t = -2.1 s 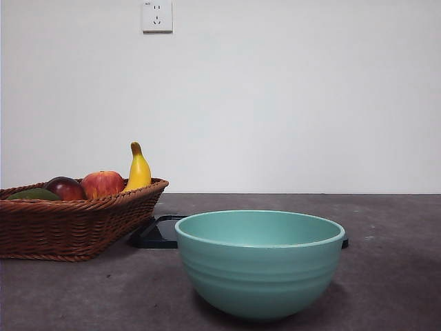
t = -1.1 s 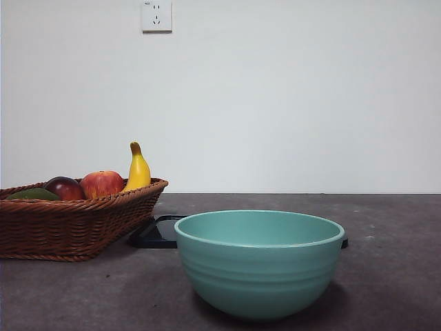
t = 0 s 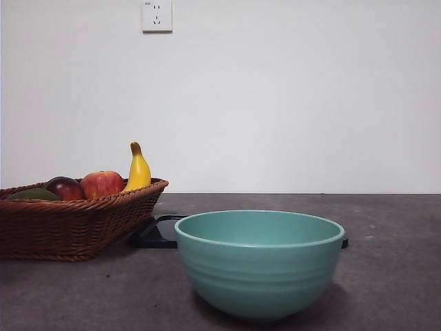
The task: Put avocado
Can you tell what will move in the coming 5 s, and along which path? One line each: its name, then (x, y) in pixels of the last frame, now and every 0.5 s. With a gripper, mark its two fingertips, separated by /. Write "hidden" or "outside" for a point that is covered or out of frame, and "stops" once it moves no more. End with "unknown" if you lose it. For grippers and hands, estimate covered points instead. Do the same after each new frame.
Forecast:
green avocado: (33, 205) (33, 205) (33, 205) (33, 205) (33, 205) (49, 175) (114, 82) (196, 123) (255, 231) (257, 253) (258, 256)
left gripper: outside outside (5, 81)/(32, 71) (15, 168)/(69, 165) (19, 210)/(69, 212) (40, 175)/(78, 180) (94, 82)/(146, 77) (176, 122)/(232, 120) (243, 226)/(295, 236) (244, 234)/(300, 243) (217, 180)/(271, 171)

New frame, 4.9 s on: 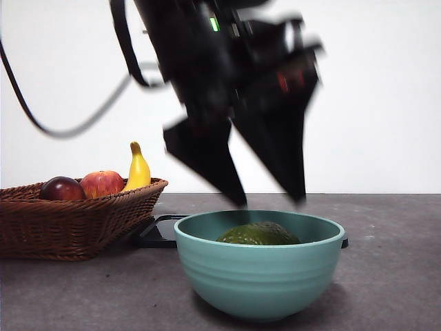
green avocado: (258, 256) (258, 256) (258, 256) (258, 256) (258, 256) (255, 255) (242, 187) (232, 185) (230, 206) stops
teal bowl: (259, 263) (259, 263) (259, 263) (259, 263) (259, 263) (257, 263) (240, 192) (230, 188) (230, 209) stops
left gripper: (244, 205)/(301, 203) (150, 115)/(196, 93) (70, 80)/(104, 24) (43, 81)/(72, 8) stops
right gripper: outside outside (351, 50)/(392, 99) (310, 137)/(352, 163) (283, 216)/(310, 221) (285, 232)/(298, 232) (273, 173)/(282, 173) (261, 175)/(268, 176) (256, 180)/(272, 183) (272, 14)/(296, 27) outside

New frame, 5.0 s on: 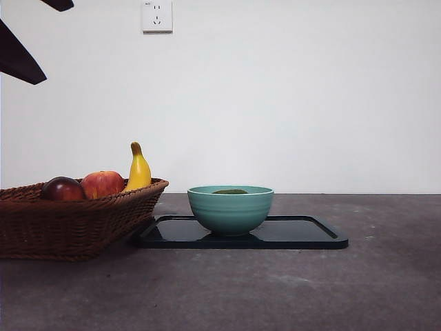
left gripper: (42, 81)/(70, 8) (42, 81)/(70, 9) (51, 52)/(58, 45) (51, 52)/(58, 45) outside outside outside outside outside outside outside
right gripper: outside (382, 0)/(386, 23) (371, 1)/(378, 10) (371, 1)/(378, 10) (371, 1)/(378, 10) (371, 1)/(378, 10) (371, 1)/(378, 10) (371, 1)/(378, 10) outside outside outside

